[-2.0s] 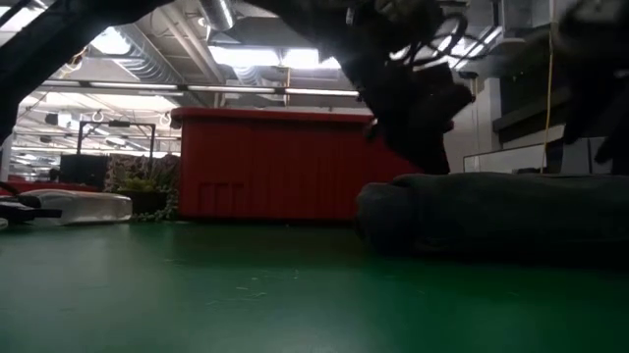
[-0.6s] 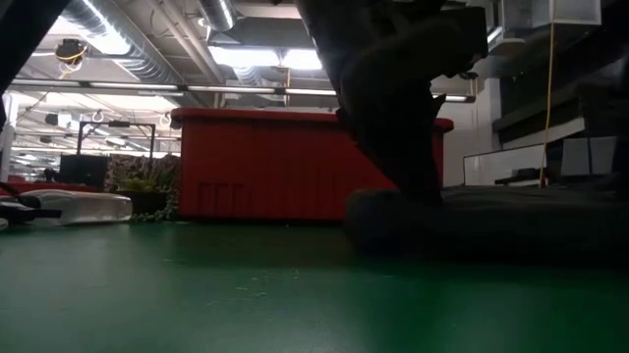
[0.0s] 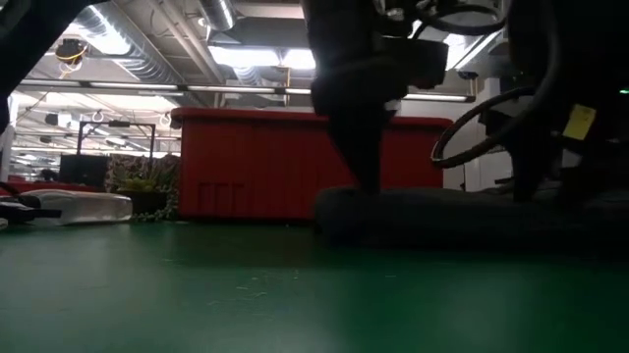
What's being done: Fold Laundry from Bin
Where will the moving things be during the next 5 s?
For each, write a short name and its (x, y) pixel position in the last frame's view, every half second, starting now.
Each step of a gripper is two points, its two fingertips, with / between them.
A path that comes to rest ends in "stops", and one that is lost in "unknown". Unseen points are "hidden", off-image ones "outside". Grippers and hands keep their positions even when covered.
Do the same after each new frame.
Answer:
folded dark jeans: (496, 221) (457, 219) (426, 217) (423, 216) stops
left gripper: (370, 198)/(376, 194) (326, 201)/(332, 197) (301, 175)/(307, 171) (297, 120)/(302, 116) (293, 66)/(298, 62) (298, 40)/(303, 36) (315, 56)/(320, 52) (328, 69)/(333, 64) (336, 84)/(341, 79) (336, 89)/(341, 84) (318, 68)/(323, 64)
right gripper: (519, 204)/(527, 201) (480, 203)/(486, 200) (441, 201)/(447, 198) (421, 151)/(427, 149) (400, 101)/(407, 99) (388, 84)/(397, 84) (388, 117)/(400, 120) (375, 142)/(391, 146) (368, 164)/(383, 166) (368, 176)/(377, 178) (373, 163)/(381, 165)

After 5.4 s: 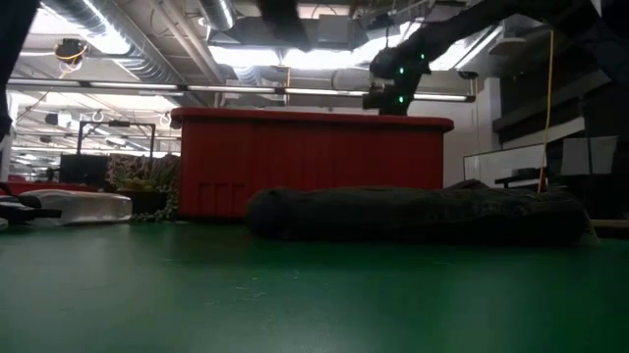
green button-up shirt: hidden (370, 157) (361, 116) (374, 83) (385, 67) (413, 61) (455, 83) (489, 111) (501, 152) (507, 190) (491, 211)
left gripper: (304, 52)/(310, 47) outside (259, 21)/(267, 16) (283, 81)/(290, 76) (292, 45)/(299, 38) (296, 22)/(303, 15) (298, 20)/(305, 13) outside outside (383, 102)/(392, 94) (383, 121)/(392, 112)
right gripper: (377, 153)/(383, 154) (374, 96)/(379, 97) (374, 12)/(380, 14) outside outside outside outside outside outside outside outside

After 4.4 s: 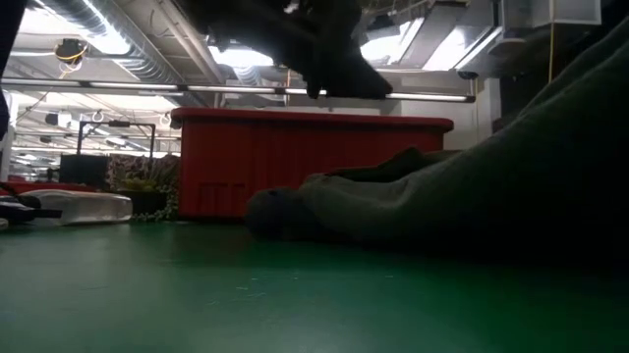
green button-up shirt: (511, 184) (491, 211) (491, 211) (490, 210) (489, 209) (468, 190) (447, 171) (441, 167) (440, 165) (430, 152) (388, 151)
left gripper: (383, 98)/(392, 90) (382, 116)/(391, 107) (385, 140)/(397, 131) (401, 151)/(415, 141) (418, 162)/(432, 150) (388, 107)/(399, 97) (358, 53)/(365, 44) (349, 45)/(356, 36) (349, 44)/(356, 35) outside outside
right gripper: outside outside outside outside outside outside (506, 135)/(545, 133) (501, 135)/(545, 141) (517, 154)/(554, 165) (513, 149)/(530, 155) (436, 45)/(451, 49)

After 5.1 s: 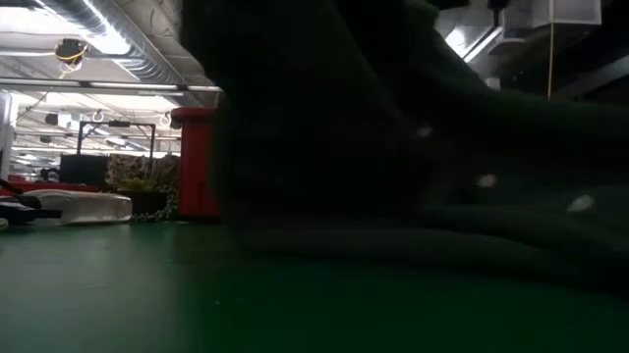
green button-up shirt: (378, 152) (270, 167) (226, 178) (226, 184) (226, 186) (226, 188) (244, 197) (295, 216) stops
right gripper: (418, 20)/(432, 24) (319, 73)/(329, 76) (293, 100)/(302, 104) (289, 114)/(299, 118) (288, 114)/(298, 118) (293, 106)/(307, 116) (332, 109)/(354, 125) (407, 98)/(428, 98) (480, 139)/(509, 144) (522, 169)/(552, 175) (517, 183)/(537, 185)

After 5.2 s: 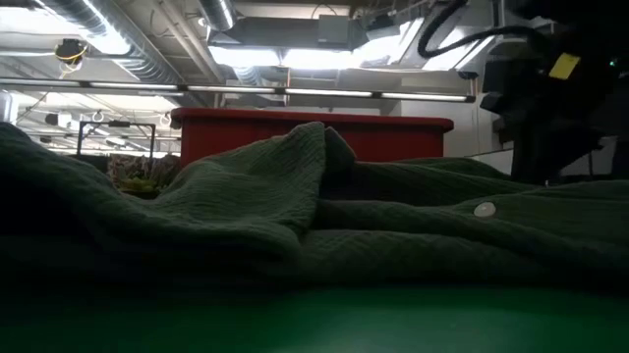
green button-up shirt: (295, 216) (312, 212) (354, 204) (376, 205) (398, 207) (398, 207) (398, 207) (400, 209) (402, 211) (398, 207) (374, 185)
left gripper: outside outside outside outside (322, 98)/(341, 67) (386, 118)/(411, 93) (433, 142)/(462, 123) (413, 182)/(438, 167) (392, 223)/(414, 211) (381, 217)/(395, 209) (364, 92)/(375, 86)
right gripper: (515, 188)/(532, 188) (507, 169)/(515, 169) (464, 119)/(472, 119) (448, 132)/(456, 132) (432, 146)/(440, 146) (433, 147)/(441, 147) (434, 141)/(443, 140) (434, 109)/(453, 107) (434, 76)/(463, 74) (467, 77)/(512, 73) (542, 151)/(606, 146)

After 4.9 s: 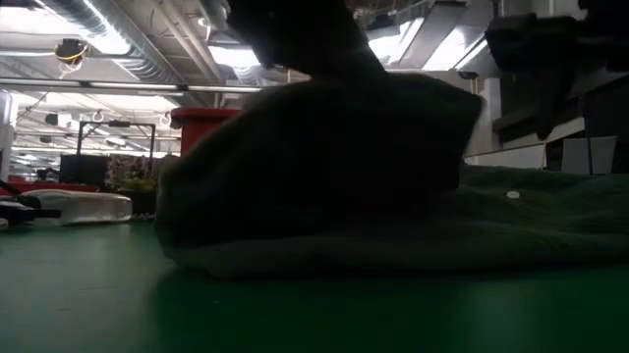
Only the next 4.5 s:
green button-up shirt: (378, 186) (359, 178) (355, 183) (357, 179) (383, 165) (403, 163) (403, 168) (408, 176) (408, 189) (408, 190)
left gripper: (381, 99)/(392, 92) (295, 65)/(306, 59) (265, 76)/(276, 71) (258, 78)/(269, 74) (258, 78)/(269, 74) (258, 76)/(268, 72) (258, 79)/(268, 75) (260, 84)/(271, 79) stops
right gripper: (543, 138)/(604, 132) (541, 201)/(614, 199) (562, 234)/(605, 233) (550, 201)/(573, 201) (450, 127)/(462, 126) (423, 123)/(432, 123) (423, 142)/(432, 142) (443, 121)/(474, 113) (462, 81)/(496, 81) (476, 69)/(536, 57)

